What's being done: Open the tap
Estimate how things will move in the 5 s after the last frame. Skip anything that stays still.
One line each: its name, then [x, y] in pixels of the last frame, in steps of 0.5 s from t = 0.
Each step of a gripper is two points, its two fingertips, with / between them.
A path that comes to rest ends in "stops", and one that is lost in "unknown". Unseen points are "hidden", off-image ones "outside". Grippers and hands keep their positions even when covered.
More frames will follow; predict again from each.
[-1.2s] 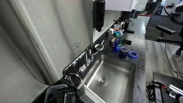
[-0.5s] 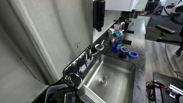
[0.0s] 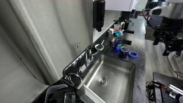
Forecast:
gripper: [155, 44]/[164, 54] [128, 45]/[133, 54] [123, 45]/[128, 53] [120, 43]/[123, 51] [111, 43]/[114, 51] [107, 45]/[111, 52] [106, 45]/[109, 52] [104, 46]/[107, 53] [101, 47]/[104, 54] [98, 47]/[101, 53] [97, 48]/[101, 54]

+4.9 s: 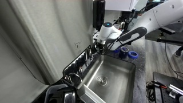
gripper: [97, 48]/[100, 54] [98, 50]/[102, 55] [98, 50]/[103, 56] [99, 51]/[103, 56] [99, 51]/[104, 56] [100, 52]/[105, 57] [101, 52]/[106, 57] [101, 53]/[107, 58] [101, 54]/[107, 59] [104, 49]/[108, 55] [109, 45]/[113, 51]

